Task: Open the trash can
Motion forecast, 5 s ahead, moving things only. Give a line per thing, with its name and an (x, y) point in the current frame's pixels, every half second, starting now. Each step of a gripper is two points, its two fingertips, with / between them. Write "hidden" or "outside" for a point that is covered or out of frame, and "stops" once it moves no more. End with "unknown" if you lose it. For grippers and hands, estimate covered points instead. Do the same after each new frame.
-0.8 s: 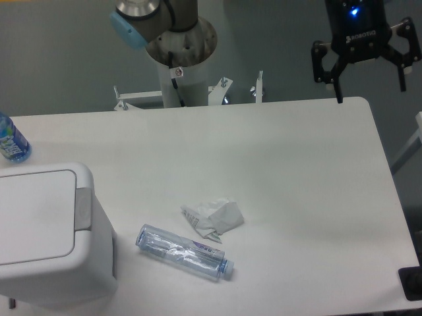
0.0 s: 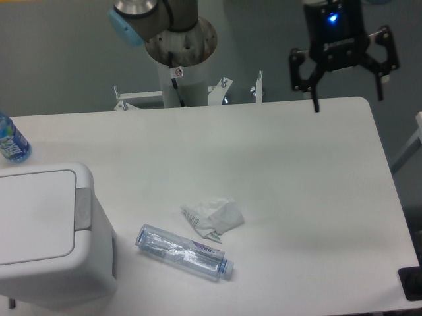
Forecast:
gripper: (382, 96)/(323, 108) (293, 132)/(237, 141) (183, 178)/(129, 182) (152, 198)/(101, 202) (144, 205)/(93, 208) (143, 209)/(92, 213) (142, 210)/(91, 214) (141, 211)/(90, 215) (141, 211)/(85, 213) (221, 184)/(165, 196) (300, 164)/(246, 180)

